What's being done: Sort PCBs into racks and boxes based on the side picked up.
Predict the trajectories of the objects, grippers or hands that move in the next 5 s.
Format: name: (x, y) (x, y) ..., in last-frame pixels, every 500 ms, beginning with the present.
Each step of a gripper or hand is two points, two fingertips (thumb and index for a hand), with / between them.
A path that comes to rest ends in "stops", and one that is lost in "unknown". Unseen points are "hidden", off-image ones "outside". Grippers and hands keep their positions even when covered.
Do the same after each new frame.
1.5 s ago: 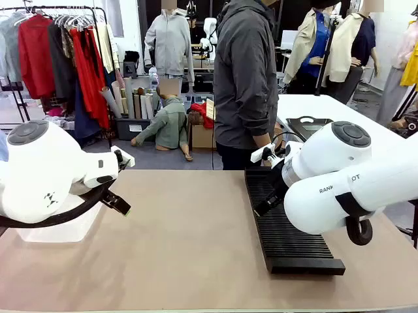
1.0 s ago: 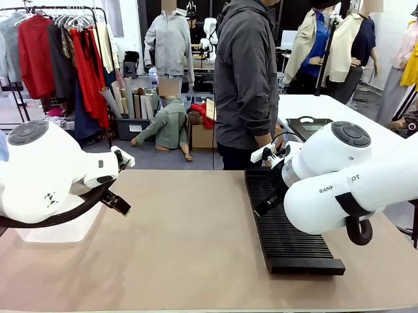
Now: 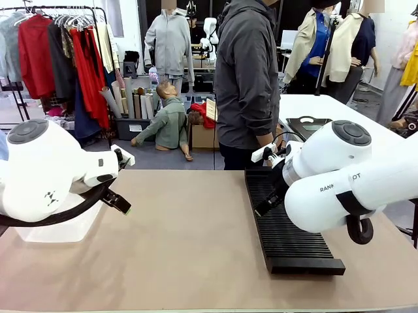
large green PCB: hidden hidden hidden hidden (296, 132) (265, 136) (217, 138) (190, 145) (174, 149) (173, 145) (172, 144)
small green PCB: (314, 128) hidden hidden hidden (303, 122) (287, 131) (254, 140) (229, 146) (214, 151) stops
dark tray with handles: (315, 130) (315, 130) (315, 129) (312, 127) (304, 127) (281, 133) (237, 139) (210, 146) (194, 151) (192, 151) (190, 150)
hand on the left: (276, 154)/(272, 160) (292, 146)/(290, 152) (308, 138)/(308, 144) (318, 134)/(317, 141) (302, 138)/(299, 144) (252, 135)/(246, 142) (200, 129)/(186, 134) (191, 135)/(167, 144) (185, 143)/(157, 148) (175, 141)/(164, 138) (172, 137)/(176, 135)
hand on the right: outside outside outside outside (300, 112)/(301, 112) (299, 122)/(297, 125) (276, 136)/(280, 141) (253, 140)/(255, 147) (238, 144)/(240, 152) (238, 145)/(239, 153) (233, 144)/(237, 152)
robot's left gripper: (129, 212)/(108, 199) (126, 196)/(104, 187) (110, 165)/(91, 170) (73, 138)/(67, 156) (50, 147)/(50, 167) (33, 137)/(41, 160) (34, 124)/(44, 148) stops
robot's right gripper: (280, 198)/(260, 212) (302, 181)/(278, 190) (305, 177)/(280, 173) (314, 173)/(301, 155) (327, 176)/(322, 151) (334, 168)/(338, 139) (334, 161)/(342, 132) stops

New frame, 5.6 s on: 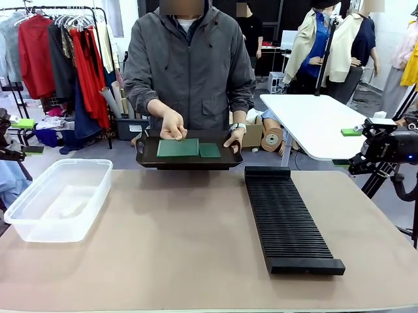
large green PCB: (178, 147) (180, 152) (182, 152) (184, 153) (188, 155) (192, 157) (196, 157) (201, 157) stops
small green PCB: (209, 150) (207, 150) (208, 150) (209, 151) (210, 155) (211, 158) (212, 159) (212, 159) (212, 159) hidden hidden
dark tray with handles: (189, 149) (187, 150) (187, 150) (188, 151) (190, 154) (192, 157) stops
hand on the left: (180, 138)/(185, 136) (180, 142)/(185, 139) (182, 142)/(187, 140) (184, 142)/(189, 140) (188, 144)/(193, 142) (192, 146)/(196, 144) (196, 146)/(201, 143) (200, 147)/(205, 143) stops
hand on the right: (225, 145)/(235, 152) (223, 145)/(233, 151) (223, 145)/(233, 152) (224, 146)/(234, 153) (225, 150)/(236, 156) (226, 153)/(237, 160) stops
robot's right gripper: (333, 163)/(341, 134) (317, 164)/(323, 136) (292, 168)/(298, 143) (273, 169)/(277, 147) (256, 165)/(259, 143) (241, 167)/(243, 147) (225, 167)/(226, 146) (215, 166)/(215, 146) (211, 166)/(211, 147) (208, 161)/(208, 151) (207, 158)/(207, 157)

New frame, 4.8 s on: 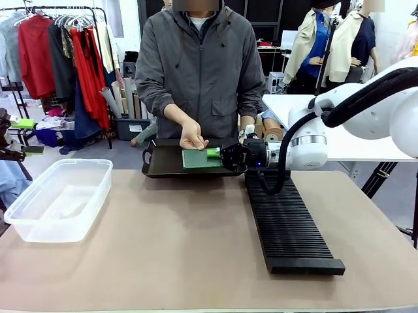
large green PCB: (202, 158) (199, 160) (201, 159) (202, 159) (202, 159) (202, 159) (202, 159) (202, 159) (202, 159) (202, 159) (221, 142)
dark tray with handles: (194, 158) (193, 158) (193, 158) (193, 158) (189, 158) (183, 156) (179, 155) (178, 155) (179, 155) (182, 156) (185, 155)
hand on the left: (201, 148)/(207, 145) (198, 150)/(203, 145) (198, 149)/(203, 145) (198, 149)/(204, 145) (174, 141)/(178, 142) (146, 150)/(143, 152) (134, 154)/(127, 155) (132, 153)/(126, 154) (133, 153)/(126, 155) (136, 153)/(129, 155) (140, 151)/(134, 151)
hand on the right: (229, 154)/(239, 160) (228, 154)/(238, 160) (228, 154)/(238, 160) (228, 154)/(238, 160) (225, 153)/(236, 159) (220, 152)/(231, 158) (217, 151)/(228, 157) (215, 150)/(227, 156) (216, 151)/(227, 157) (219, 152)/(231, 158) (221, 153)/(233, 159)
robot's right gripper: (208, 159)/(208, 155) (205, 159)/(205, 159) (207, 159)/(207, 159) (207, 159)/(207, 159) (207, 159)/(207, 159) (207, 159)/(207, 159) (207, 159)/(207, 159) (207, 159)/(207, 159) (207, 159)/(207, 159) (207, 159)/(207, 159) (227, 142)/(227, 142)

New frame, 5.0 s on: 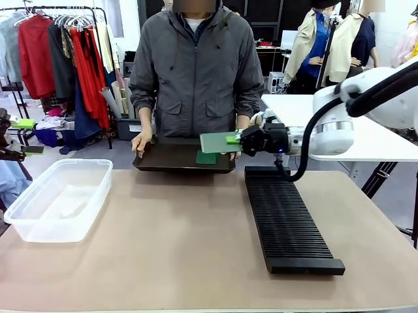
large green PCB: (221, 142) (249, 139) (267, 143) (272, 152) (276, 161) (279, 170) (280, 177) (279, 181) stops
robot's right gripper: (227, 142)/(227, 142) (256, 138)/(256, 138) (276, 140)/(276, 140) (283, 148)/(283, 148) (282, 162)/(282, 162) (285, 169)/(286, 169) (286, 177)/(286, 177) (285, 182)/(285, 182) stops

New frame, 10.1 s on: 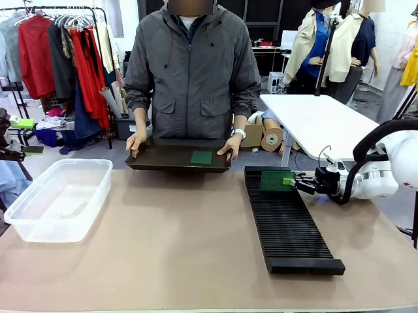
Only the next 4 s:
hand on the right: (217, 153)/(229, 159) (217, 153)/(228, 159) (216, 153)/(227, 158) (216, 153)/(227, 159) (217, 153)/(228, 159) (220, 152)/(234, 157) (199, 148)/(219, 158) (195, 150)/(215, 158) (197, 152)/(217, 158)

